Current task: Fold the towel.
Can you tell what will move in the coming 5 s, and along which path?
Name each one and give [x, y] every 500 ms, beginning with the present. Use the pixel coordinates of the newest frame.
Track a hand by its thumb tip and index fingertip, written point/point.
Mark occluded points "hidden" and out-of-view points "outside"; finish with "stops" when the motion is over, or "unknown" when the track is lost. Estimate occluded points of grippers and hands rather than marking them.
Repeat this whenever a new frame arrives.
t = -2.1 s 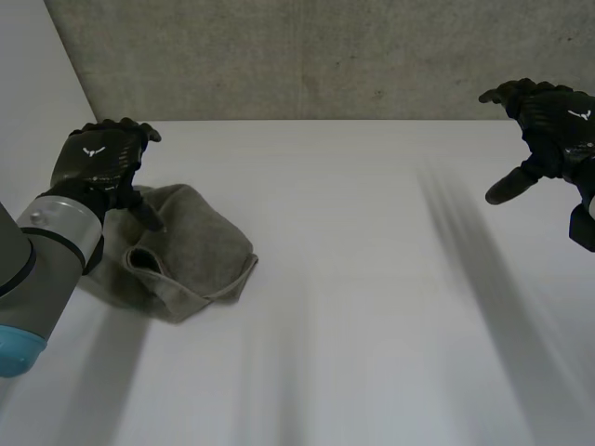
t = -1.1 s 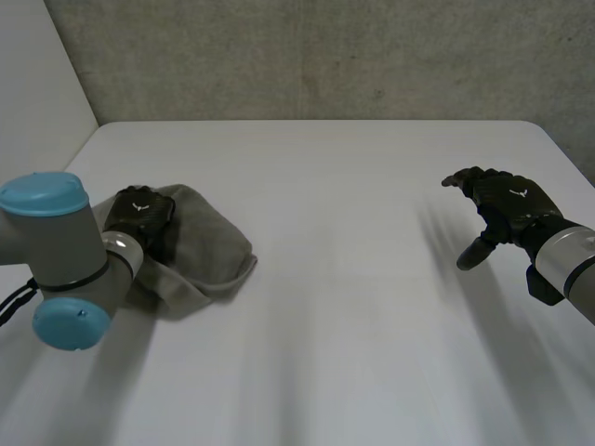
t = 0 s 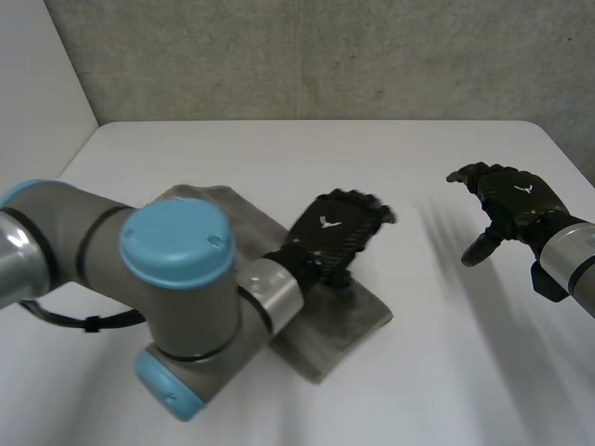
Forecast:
gray towel: [256, 278] [256, 278] [256, 278] [263, 268] [288, 272] [317, 279] [346, 286] [368, 270] [363, 275] [363, 270] [370, 261]
left hand: [346, 283]/[393, 220] [182, 234]/[197, 155] [155, 237]/[162, 158] [147, 236]/[155, 156] [173, 254]/[187, 177] [205, 277]/[228, 205] [237, 300]/[270, 233] [237, 311]/[269, 242] [235, 316]/[269, 246] stops
right hand: [466, 262]/[448, 179] [377, 283]/[339, 195] [281, 272]/[260, 208] [310, 245]/[292, 212] [333, 262]/[317, 236] [348, 291]/[333, 266] [363, 321]/[349, 295] [485, 199]/[472, 171] [446, 322]/[390, 242] [460, 326]/[437, 294] [532, 247]/[517, 217]

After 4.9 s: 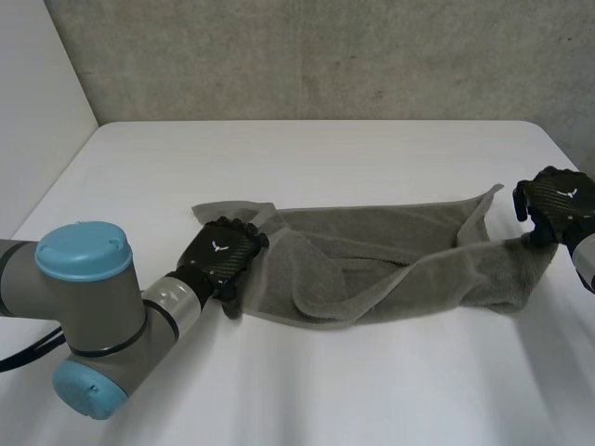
gray towel: [370, 261] [370, 263] [368, 263] [367, 263] [367, 261] [364, 254] [362, 256] [359, 259] [356, 260] [350, 261] [350, 261]
left hand: [233, 315]/[267, 244] [234, 322]/[271, 255] [232, 323]/[270, 254] [256, 331]/[297, 259] [306, 323]/[345, 255] [313, 308]/[338, 256] [277, 312]/[302, 251] [240, 316]/[265, 246] [210, 318]/[235, 247] [182, 327]/[211, 258] [192, 311]/[226, 242]
right hand: [536, 242]/[521, 217] [515, 270]/[502, 215] [490, 299]/[450, 239] [472, 295]/[443, 248] [464, 282]/[439, 239] [441, 278]/[425, 252] [437, 277]/[420, 249] stops

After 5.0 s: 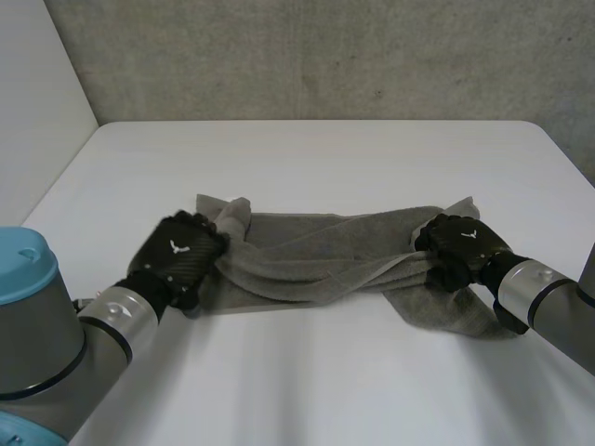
gray towel: [350, 261] [350, 261] [352, 260] [354, 259] [355, 258] [351, 256] [335, 253] [330, 261] [325, 237] [324, 121] [319, 196]
left hand: [192, 311]/[226, 242] [198, 342]/[233, 276] [206, 334]/[238, 270] [213, 307]/[241, 250] [220, 291]/[245, 243] [220, 279]/[240, 241] [192, 269]/[208, 233] [174, 269]/[189, 234] [149, 225]/[162, 192] [109, 69]/[121, 41] [134, 217]/[150, 184]
right hand: [434, 279]/[417, 247] [434, 279]/[417, 248] [432, 282]/[415, 250] [424, 289]/[407, 257] [419, 293]/[402, 262] [421, 291]/[403, 259] [437, 283]/[415, 251] [453, 311]/[427, 282] [465, 334]/[437, 306] outside [483, 201]/[463, 176]

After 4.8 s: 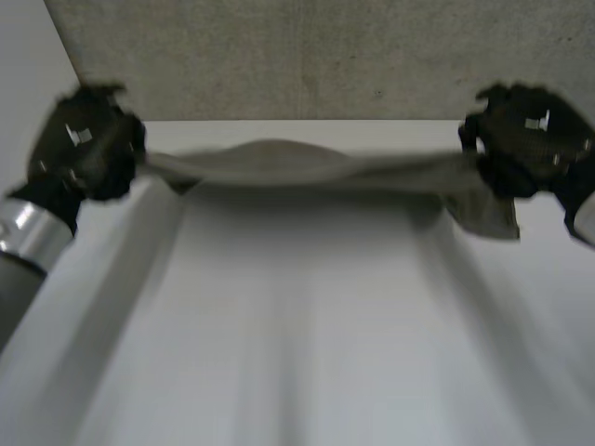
gray towel: [321, 175] [317, 229] [315, 251] [313, 250] [311, 252] [311, 240] [310, 238] [309, 255] [308, 259] stops
left hand: [125, 189]/[140, 158] [146, 260]/[164, 223] [147, 295]/[168, 254] [131, 294]/[152, 253] [108, 280]/[126, 243] [85, 255]/[104, 214] [70, 230]/[90, 190] [123, 226]/[142, 195] [148, 234]/[167, 206] [138, 237]/[162, 177] [136, 258]/[162, 190]
right hand: [488, 177]/[467, 149] [475, 238]/[457, 216] [467, 269]/[451, 249] [469, 278]/[453, 259] [479, 304]/[466, 285] [520, 272]/[504, 250] [541, 213]/[525, 191] [500, 212]/[483, 192] [476, 216]/[460, 197] [495, 201]/[467, 138] [505, 226]/[476, 161]

